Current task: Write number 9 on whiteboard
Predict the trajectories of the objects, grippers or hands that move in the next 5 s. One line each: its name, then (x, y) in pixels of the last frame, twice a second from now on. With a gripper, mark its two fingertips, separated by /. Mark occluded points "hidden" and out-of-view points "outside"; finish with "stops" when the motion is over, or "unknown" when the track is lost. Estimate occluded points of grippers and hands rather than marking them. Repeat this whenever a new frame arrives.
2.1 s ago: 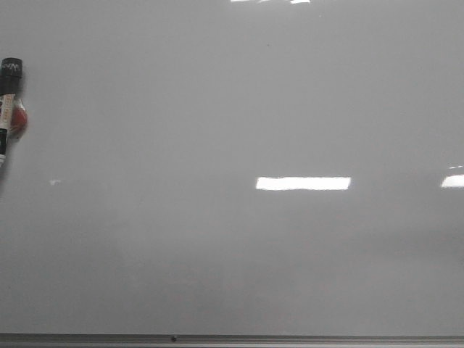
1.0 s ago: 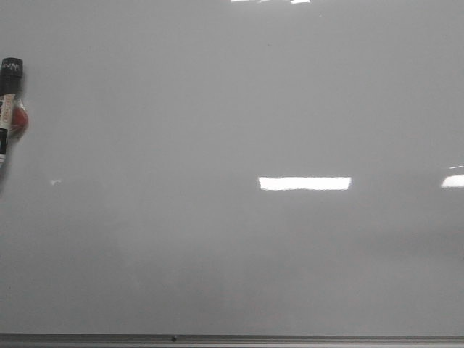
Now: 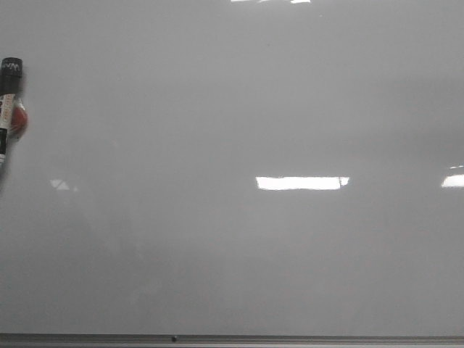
black marker with red magnet: (7, 115) (7, 115) (7, 115) (7, 115) (7, 115) (7, 114) (4, 89) (88, 58) (195, 71) (198, 65) (199, 58)
left gripper: outside outside outside outside (24, 144)/(14, 157) (24, 144)/(10, 156) (10, 104)/(5, 135) (56, 110)/(62, 96) (116, 153)/(131, 131) (130, 142)/(143, 120) (142, 130)/(155, 108)

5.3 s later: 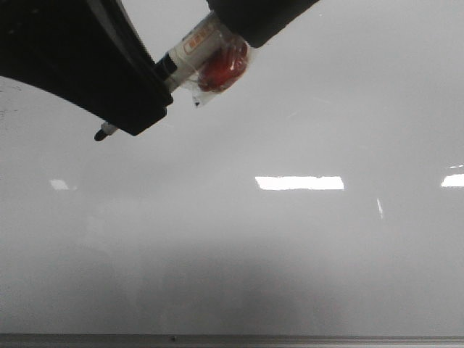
black marker with red magnet: (199, 54) (259, 69) (334, 86) (293, 20) (275, 42) (249, 102) (269, 77) (287, 109) (297, 167) (232, 153) (149, 121)
left gripper: (150, 123)/(162, 101) outside outside outside outside outside outside outside outside outside (100, 138)/(116, 94)
right gripper: (245, 36)/(222, 15) (296, 59)/(276, 37) (359, 85)/(346, 65) (312, 18)/(304, 5) (288, 36)/(281, 23) (262, 95)/(255, 82) (282, 72)/(274, 58) (300, 105)/(291, 90) (310, 164)/(301, 148) (261, 143)/(238, 120) (196, 101)/(157, 70)

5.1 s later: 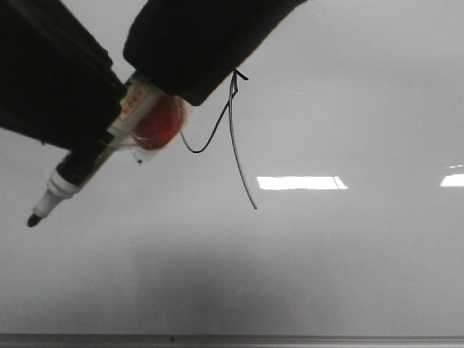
black marker with red magnet: (132, 115) (131, 86) (128, 82) hidden hidden hidden hidden hidden hidden hidden hidden
left gripper: (100, 138)/(116, 94) (106, 138)/(120, 107) (109, 129)/(122, 98) outside outside outside (2, 122)/(0, 138) (3, 123)/(0, 139) (3, 123)/(0, 141) outside outside
right gripper: (183, 93)/(141, 59) (184, 67)/(138, 33) (183, 64)/(135, 28) outside outside outside outside outside outside outside outside

